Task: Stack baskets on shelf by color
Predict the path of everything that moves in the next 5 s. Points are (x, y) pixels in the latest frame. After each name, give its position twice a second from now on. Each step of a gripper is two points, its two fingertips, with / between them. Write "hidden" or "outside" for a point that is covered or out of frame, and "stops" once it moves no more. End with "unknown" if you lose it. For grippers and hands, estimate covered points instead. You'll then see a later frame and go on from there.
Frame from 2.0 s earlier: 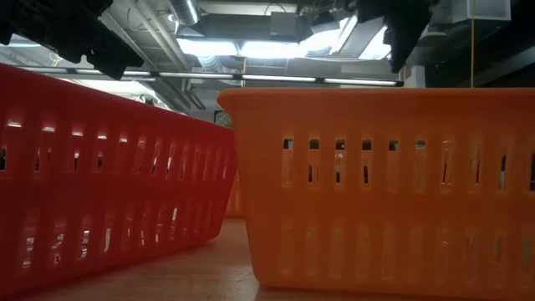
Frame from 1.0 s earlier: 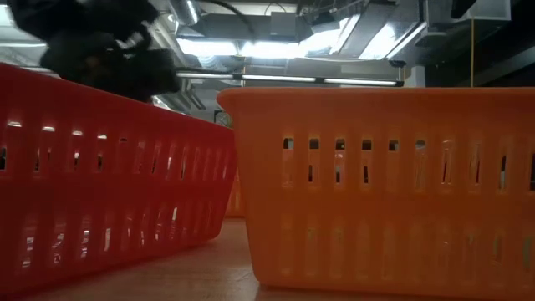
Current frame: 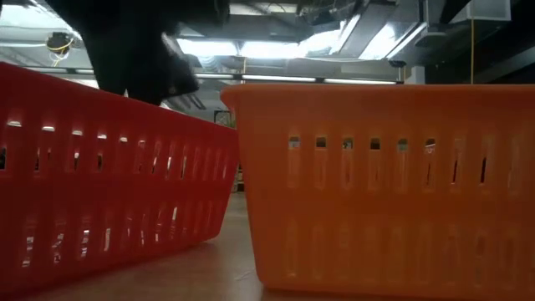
red plastic basket: (104, 178) (104, 172) (188, 181) (294, 183) (293, 183) (282, 183) (272, 182) (270, 182) (270, 182) (263, 182) (253, 182)
orange plastic basket: (398, 191) (398, 191) (413, 191) (435, 191) (435, 191) (435, 191) (435, 191) (435, 191) (422, 189) (370, 187) (344, 186)
orange plastic basket: hidden hidden hidden hidden hidden hidden hidden hidden hidden (450, 186) (431, 186)
robot's left gripper: (146, 125)/(124, 105) (134, 196)/(108, 186) (286, 169)/(285, 167) (326, 138)/(329, 137) (311, 141)/(308, 138) (291, 185)/(289, 186) (273, 174)/(272, 175) (359, 86)/(359, 70) (413, 167)/(424, 158) (367, 181)/(373, 181) (351, 167)/(356, 167)
robot's right gripper: (450, 20)/(449, 23) (450, 21)/(448, 23) (450, 21)/(448, 23) (454, 21)/(452, 23) (490, 75)/(487, 75) (493, 93)/(490, 94) (486, 92)/(483, 93) (481, 92)/(481, 90) (490, 94)/(490, 92) stops

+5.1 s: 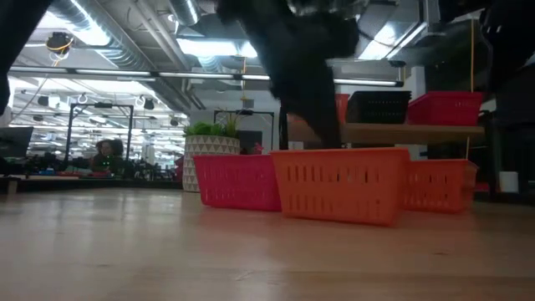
orange plastic basket: (426, 186) (426, 186) (426, 186) (426, 186) (428, 186) (434, 163) (403, 81) (335, 22) (315, 46) (316, 67) (315, 77)
robot's left gripper: (342, 146)/(345, 144) (228, 91)/(220, 88) (139, 105)/(130, 103) (148, 117)/(141, 114) (158, 114)/(152, 111) (161, 112)/(156, 108) (162, 112)/(157, 108) (164, 113)/(159, 111) (130, 143)/(123, 139) (140, 92)/(132, 84) (133, 87)/(122, 78)
robot's right gripper: (497, 95)/(496, 93) (468, 85)/(466, 87) (445, 115)/(445, 116) (440, 155)/(439, 154) (438, 184)/(437, 183) (457, 210)/(457, 210) (436, 109)/(436, 109) (335, 34)/(335, 34) (321, 66)/(321, 66) (329, 78)/(329, 78) (329, 85)/(329, 85)

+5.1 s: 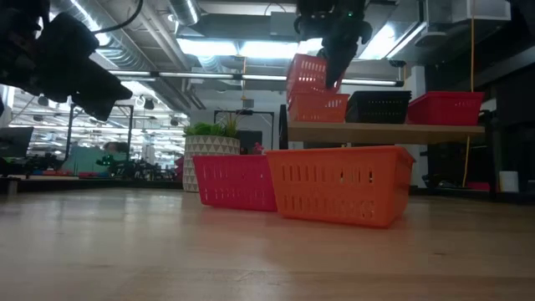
orange plastic basket: (340, 186) (340, 186) (340, 186) (340, 186) (340, 186) (340, 186) (380, 186) (420, 186) (433, 186) stops
orange plastic basket: (315, 79) (318, 81) (318, 91) (318, 105) stops
robot's right gripper: (329, 87)/(329, 87) (332, 90)/(332, 90) (332, 90)/(330, 92) (329, 73)/(327, 76) (350, 27)/(345, 40) (336, 121)/(329, 131) (412, 200)/(404, 198) (422, 177)/(414, 173) (471, 133)/(456, 135) (469, 126)/(452, 126) (470, 172)/(455, 167)

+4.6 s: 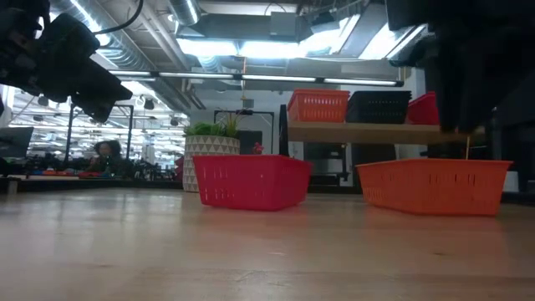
orange plastic basket: (433, 186) (433, 186) (412, 139) (360, 44) (318, 57) (320, 79) (320, 87) (320, 94) (320, 101) stops
robot's right gripper: (464, 134)/(448, 133) (477, 186)/(462, 180) (451, 177)/(451, 176) (365, 33)/(365, 33) (324, 63)/(324, 63) (325, 79)/(325, 79) (326, 82)/(324, 82) (320, 39)/(319, 44) (333, 79)/(332, 82) (313, 89)/(314, 88) (306, 94)/(307, 94)

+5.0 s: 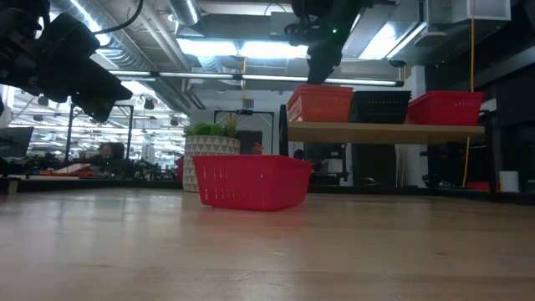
robot's left gripper: (131, 94)/(121, 85) (131, 94)/(121, 85) (131, 94)/(121, 85) (131, 94)/(121, 85) (131, 94)/(121, 85) (131, 94)/(121, 85) (131, 94)/(121, 85) (131, 94)/(121, 85) (131, 94)/(121, 84) (137, 108)/(133, 96) (140, 152)/(138, 145)
robot's right gripper: (306, 94)/(307, 94) (301, 96)/(302, 96) (295, 93)/(298, 94) (317, 88)/(320, 87) (372, 86)/(374, 85) (396, 100)/(395, 97) (403, 97)/(401, 95) (406, 96)/(404, 94) (389, 78)/(390, 76) (410, 18)/(410, 23) (456, 41)/(456, 49)

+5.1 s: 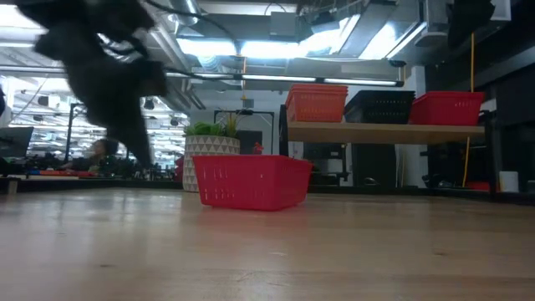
red plastic basket: (252, 182) (331, 184) (373, 185) (373, 185) (373, 185) (374, 184) (400, 166) (441, 32) hidden hidden (435, 16)
robot's left gripper: (149, 163)/(147, 158) (314, 149)/(317, 147) (153, 138)/(144, 136) (104, 134)/(98, 132) (114, 125)/(108, 120) (121, 105)/(111, 101) (123, 98)/(114, 93) stops
robot's right gripper: (457, 40)/(456, 49) (462, 28)/(458, 39) (457, 73)/(443, 78) (424, 139)/(408, 137) (421, 176)/(403, 172) (411, 207)/(397, 201) (424, 188)/(424, 188) (450, 36)/(450, 36) outside outside (421, 31)/(421, 31)

